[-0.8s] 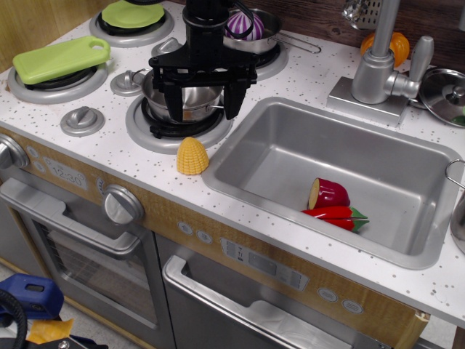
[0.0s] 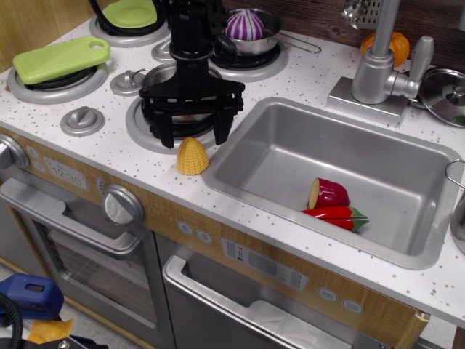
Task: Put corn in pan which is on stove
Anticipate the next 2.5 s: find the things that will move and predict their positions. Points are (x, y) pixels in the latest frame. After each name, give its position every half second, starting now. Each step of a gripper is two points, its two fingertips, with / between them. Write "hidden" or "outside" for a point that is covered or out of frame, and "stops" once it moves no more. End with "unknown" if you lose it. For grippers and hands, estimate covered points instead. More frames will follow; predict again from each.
yellow toy corn: (192, 156) (192, 156) (190, 157) (179, 147) (174, 100) (171, 68)
black robot gripper: (168, 148)/(221, 144) (165, 160)/(217, 153) (170, 166)/(209, 155) (162, 155)/(198, 148) (157, 104)/(195, 105) (153, 73)/(191, 75)

